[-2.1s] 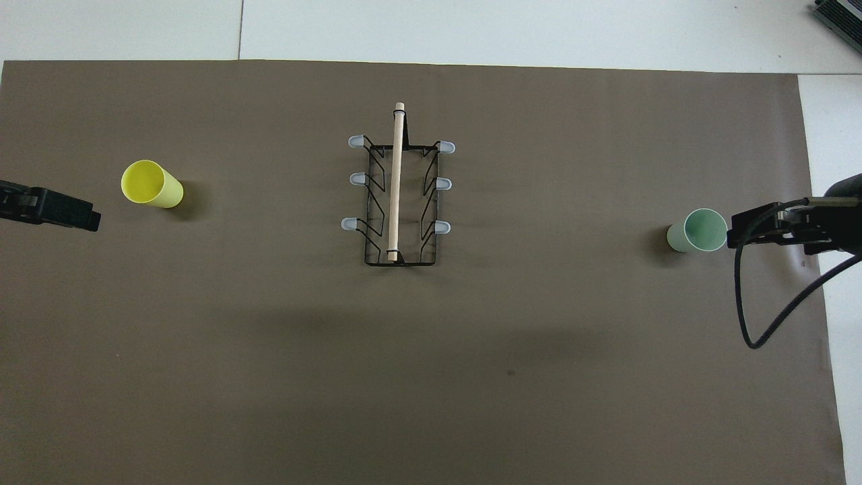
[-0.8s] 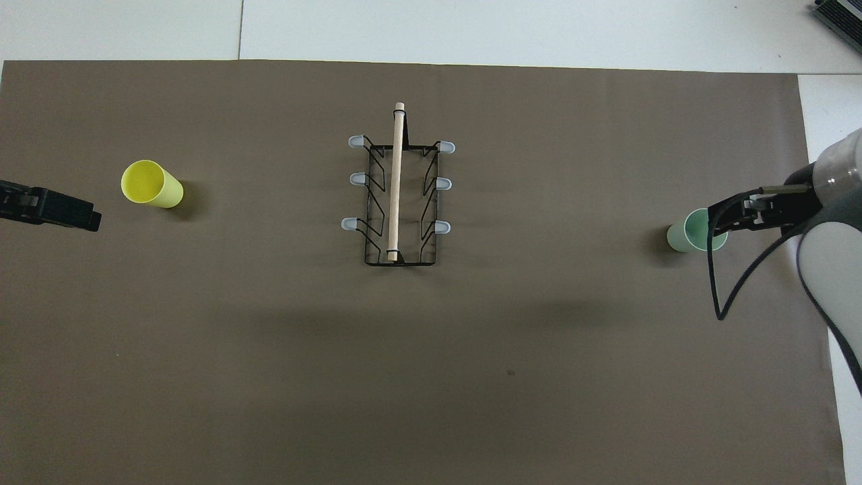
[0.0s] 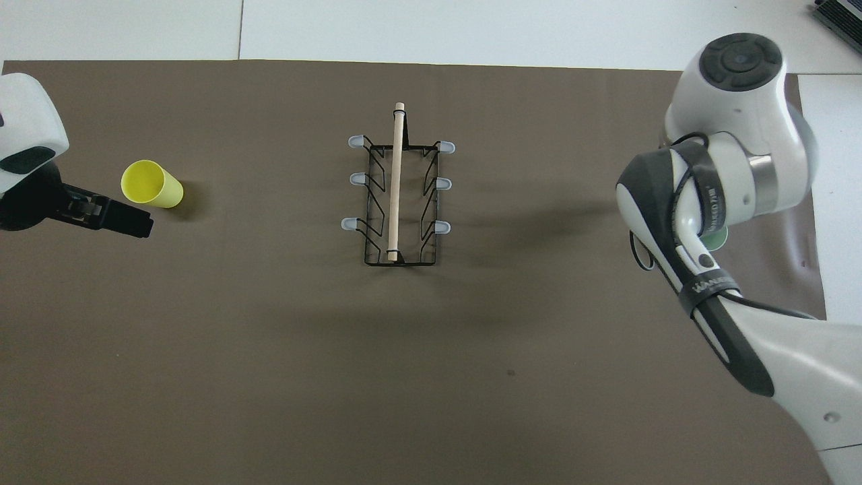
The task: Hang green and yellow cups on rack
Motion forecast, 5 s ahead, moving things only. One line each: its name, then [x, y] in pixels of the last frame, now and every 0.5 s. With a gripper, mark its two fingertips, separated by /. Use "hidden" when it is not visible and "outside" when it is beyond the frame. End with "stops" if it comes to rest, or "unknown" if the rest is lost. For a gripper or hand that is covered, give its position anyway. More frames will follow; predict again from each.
green cup: [698, 232] [698, 232] [698, 232] [698, 232] [698, 232] [698, 232] [698, 232] [698, 232] [696, 230] [679, 223] [677, 209]
robot's left gripper: [143, 226]/[72, 209] [117, 206]/[44, 192] [92, 205]/[17, 195] [81, 222]/[7, 213] [84, 224]/[10, 215] [87, 223]/[13, 216] [70, 213]/outside [60, 150]/[10, 190] [70, 135]/[46, 191] [57, 123]/[50, 179] [57, 145]/[73, 193]
robot's right gripper: [698, 164]/[649, 191] [678, 180]/[667, 229] [657, 194]/[669, 241] [673, 209]/[685, 256] [682, 209]/[693, 257] [682, 208]/[693, 254] [694, 205]/[704, 251] [696, 209]/[704, 254] [696, 206]/[702, 240] [676, 198]/[675, 232] [678, 187]/[667, 222]

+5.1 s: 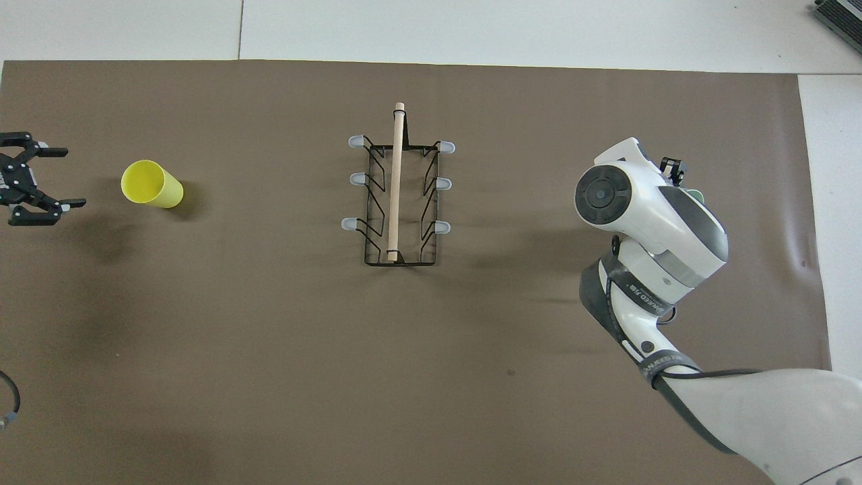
green cup: [677, 206] [645, 193] [615, 187] [577, 179] [524, 149] [501, 157] [480, 177] [460, 198] [448, 204] [440, 212] [439, 217]
robot's left gripper: [62, 155]/[80, 200] [88, 186]/[108, 227] [87, 178]/[112, 217] [83, 168]/[112, 205] [88, 174]/[120, 208] [94, 179]/[126, 212] [121, 185]/[155, 212] [135, 175]/[173, 198] [142, 174]/[181, 195] [148, 169]/[187, 190] [151, 166]/[181, 182]
robot's right gripper: [678, 185]/[665, 219] [671, 183]/[648, 215] [641, 181]/[612, 211] [593, 174]/[560, 201] [531, 144]/[498, 167] [506, 148]/[476, 170] [483, 166]/[456, 188] [461, 185]/[436, 211] [449, 188]/[425, 216] [441, 196]/[418, 225] [441, 199]/[418, 228]

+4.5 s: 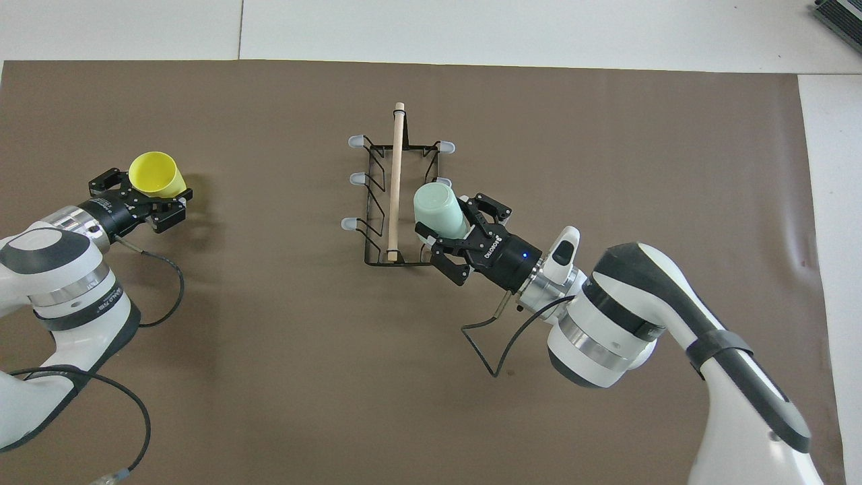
green cup: [439, 213] [439, 217] [437, 225] stops
yellow cup: [158, 176] [154, 171] [135, 160] [108, 148] [93, 145] [84, 145] [88, 145] [92, 144] [106, 146] [146, 153] [186, 159]
robot's left gripper: [147, 168]/[187, 189] [151, 165]/[181, 181] [132, 148]/[164, 167] [91, 136]/[128, 158] [79, 131]/[117, 156] [66, 127]/[102, 157] [68, 126]/[100, 160] [76, 122]/[99, 161] [87, 111]/[98, 154] [128, 121]/[121, 162] [186, 135]/[165, 171]
robot's right gripper: [441, 196]/[418, 225] [441, 199]/[418, 229] [449, 197]/[419, 237] [488, 173]/[450, 214] [568, 139]/[534, 188] [623, 126]/[594, 180] [655, 127]/[627, 183] [700, 133]/[667, 188] [745, 153]/[700, 203] [776, 175]/[714, 209] [819, 227]/[747, 240]

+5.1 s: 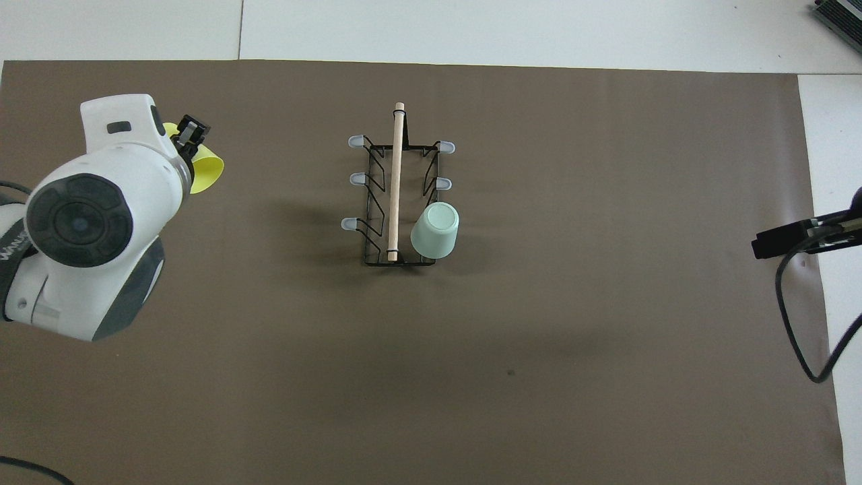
yellow cup: [193, 160] [227, 169] [269, 192] [301, 209] [319, 216] [335, 219] [345, 224] [355, 225] [360, 225] stops
robot's left gripper: [195, 137]/[171, 172] [248, 154]/[221, 189] [288, 172]/[258, 207] [320, 191]/[292, 223] [327, 189]/[300, 222] [346, 198]/[319, 230] [347, 201]/[320, 234] [353, 202]/[317, 247] [332, 190]/[289, 236] [285, 167]/[227, 202] [208, 175]/[137, 207]
robot's right gripper: [833, 236]/[760, 248] [851, 249]/[776, 259] [860, 257]/[785, 266] [858, 259]/[782, 268] [856, 253]/[780, 263] [856, 253]/[780, 262] [850, 243]/[774, 254] [852, 243]/[776, 254] [857, 236]/[780, 247] [835, 225]/[762, 235] [818, 236]/[748, 244]

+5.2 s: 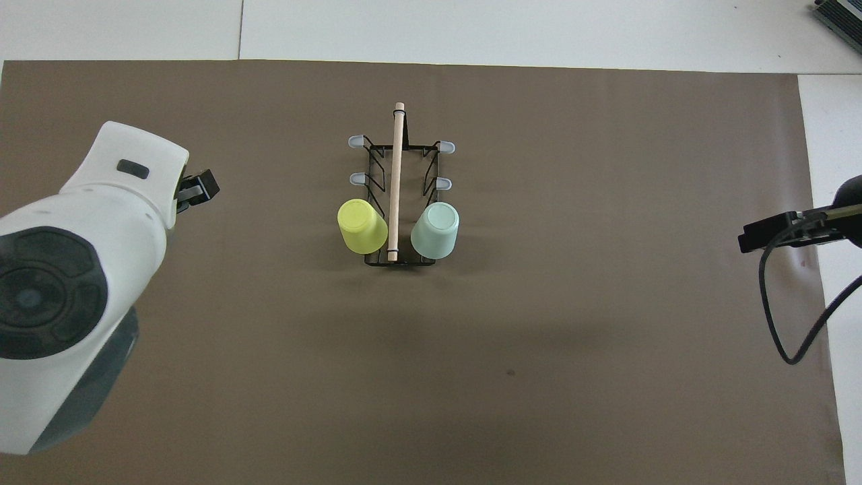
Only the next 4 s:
robot's left gripper: [187, 184]/[114, 212] [119, 191]/[43, 202] [50, 197]/outside [56, 208]/outside [70, 224]/outside [73, 232]/outside [83, 225]/[5, 217] [89, 222]/[12, 214] [90, 226]/[14, 218]

